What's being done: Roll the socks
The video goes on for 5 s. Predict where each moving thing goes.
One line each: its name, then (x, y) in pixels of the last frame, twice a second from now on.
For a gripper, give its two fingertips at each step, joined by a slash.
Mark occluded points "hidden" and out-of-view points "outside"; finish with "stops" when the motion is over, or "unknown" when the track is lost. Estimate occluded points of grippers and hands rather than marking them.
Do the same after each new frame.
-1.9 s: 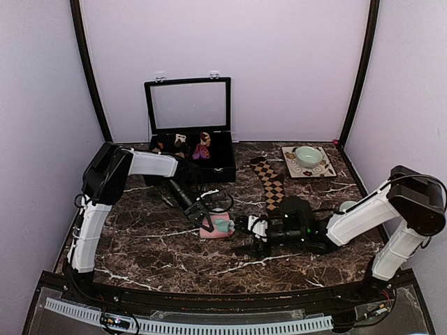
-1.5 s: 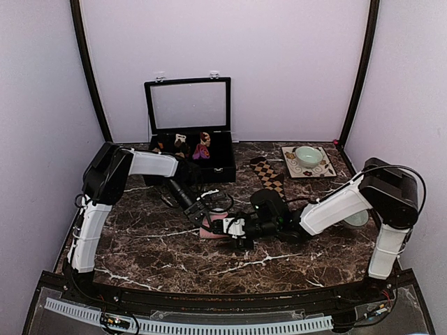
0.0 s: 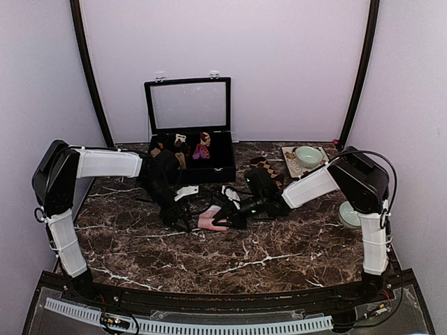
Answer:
pink and mint sock: (213, 218) (217, 218) (220, 218) (225, 223) (226, 227) (226, 229) (226, 229) (229, 227) (229, 225) (225, 225) (221, 227)
robot's left gripper: (191, 219)/(190, 232) (205, 216)/(203, 232) (215, 208)/(213, 225) (217, 222)/(216, 228) (215, 222)/(213, 242) (218, 218)/(216, 234) (219, 227)/(219, 232) (225, 228)/(225, 229) (222, 229)/(222, 229) (217, 228)/(217, 228) (212, 231)/(213, 231)
robot's right gripper: (216, 225)/(216, 222) (220, 220)/(220, 220) (221, 221)/(222, 221) (225, 225)/(225, 225) (228, 231)/(228, 232) (227, 231)/(228, 232) (227, 231)/(228, 231) (239, 235)/(245, 228) (249, 233)/(264, 214) (266, 196)/(288, 184) (244, 241)/(250, 221)

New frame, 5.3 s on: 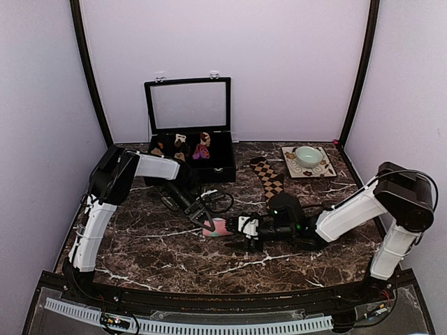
pink and mint sock: (218, 228) (217, 228) (217, 228) (215, 227) (213, 225) (213, 224) (215, 227) (217, 228) (215, 216) (210, 203) (206, 200)
robot's left gripper: (212, 232)/(212, 231) (212, 232)/(212, 232) (212, 232)/(212, 232) (211, 232)/(211, 231) (194, 216)/(197, 227) (176, 174)/(184, 194) (205, 211)/(202, 235) (214, 222)/(212, 234) (216, 223)/(215, 227) (205, 204)/(205, 206) (204, 204)/(204, 206)
robot's right gripper: (225, 245)/(226, 226) (218, 243)/(217, 228) (219, 240)/(217, 225) (219, 232)/(219, 221) (216, 229)/(217, 222) (216, 228)/(217, 223) (217, 229)/(218, 226) (218, 231)/(218, 228) (225, 227)/(227, 222) (225, 220)/(228, 213) (216, 206)/(220, 197)

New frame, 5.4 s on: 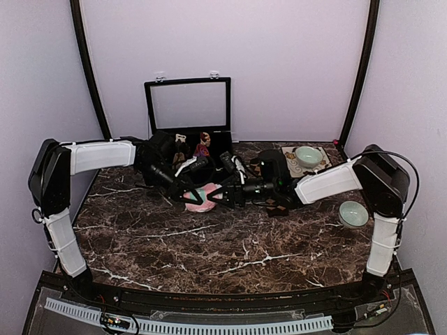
pink and mint sock: (203, 198) (198, 187) (201, 142) (204, 159) (199, 158) (201, 148) (200, 158) (197, 162) (198, 162) stops
robot's left gripper: (202, 200)/(202, 202) (194, 193)/(194, 199) (147, 154)/(154, 159) (139, 175)/(147, 181) (138, 176)/(147, 182) stops
robot's right gripper: (208, 197)/(211, 191) (202, 189)/(202, 189) (206, 137)/(207, 136) (208, 157)/(209, 156) (205, 154)/(206, 153) (205, 142)/(206, 140) (202, 160)/(202, 158) (194, 165)/(194, 163) (201, 161)/(202, 160) (207, 156)/(208, 154) (204, 154)/(205, 152)

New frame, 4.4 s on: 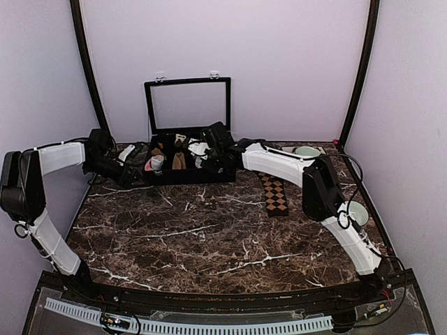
robot's left gripper: (139, 179)/(147, 184) (139, 178)/(147, 183) (139, 180)/(147, 185) (138, 182)/(146, 186) (138, 182)/(146, 186) (138, 182)/(146, 186) (138, 182)/(146, 186) (164, 154)/(171, 158) (189, 154)/(196, 156) (195, 153)/(203, 157) (199, 153)/(206, 156)
robot's right gripper: (207, 157)/(208, 155) (205, 155)/(205, 153) (203, 153)/(204, 151) (202, 161)/(202, 159) (198, 168)/(201, 155) (198, 171)/(204, 155) (203, 163)/(209, 153) (203, 165)/(208, 158) (199, 167)/(203, 161) (197, 171)/(201, 166) (218, 163)/(221, 159)

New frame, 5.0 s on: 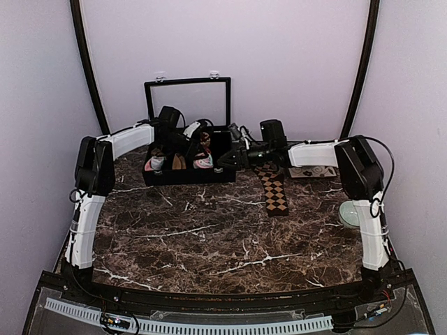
brown argyle sock: (272, 186) (272, 186) (272, 186) (272, 186) (266, 188) (254, 197) (245, 204) stops
robot's left gripper: (199, 153)/(206, 156) (197, 153)/(202, 155) (189, 152)/(200, 159) (185, 136)/(196, 143) (174, 163)/(182, 173) (166, 177)/(170, 193) (164, 180)/(166, 195) (153, 169)/(160, 176) (149, 165)/(157, 172) (153, 167)/(160, 177) (158, 173)/(158, 175)
robot's right gripper: (218, 163)/(221, 159) (230, 158)/(236, 154) (244, 166)/(252, 162) (270, 183)/(280, 181) (269, 200)/(274, 199) (239, 216)/(246, 212) (247, 166)/(268, 163) (210, 141)/(227, 131) (208, 164)/(223, 155) (213, 166)/(224, 159) (216, 167)/(223, 162)

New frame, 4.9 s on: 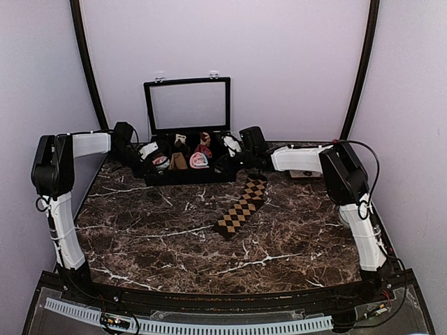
pink and mint sock: (199, 161) (201, 156) (200, 167) (197, 182) (195, 187) stops
black box with glass lid: (190, 137) (184, 137) (179, 147) (174, 158) (172, 162) stops
robot's left gripper: (155, 171)/(157, 175) (163, 178)/(163, 180) (161, 192)/(162, 194) (155, 208)/(154, 210) (150, 214)/(149, 220) (146, 212)/(145, 223) (132, 197)/(134, 206) (125, 195)/(129, 202) (121, 195)/(125, 201) (124, 199)/(128, 205) (124, 202)/(128, 209)
robot's right gripper: (215, 166)/(223, 161) (226, 190)/(232, 185) (216, 180)/(226, 168) (196, 187)/(204, 171) (189, 196)/(196, 179) (191, 193)/(194, 184) (192, 185)/(194, 182) (198, 187)/(199, 184) (195, 192)/(196, 190) (191, 194)/(195, 187) (199, 186)/(208, 174)

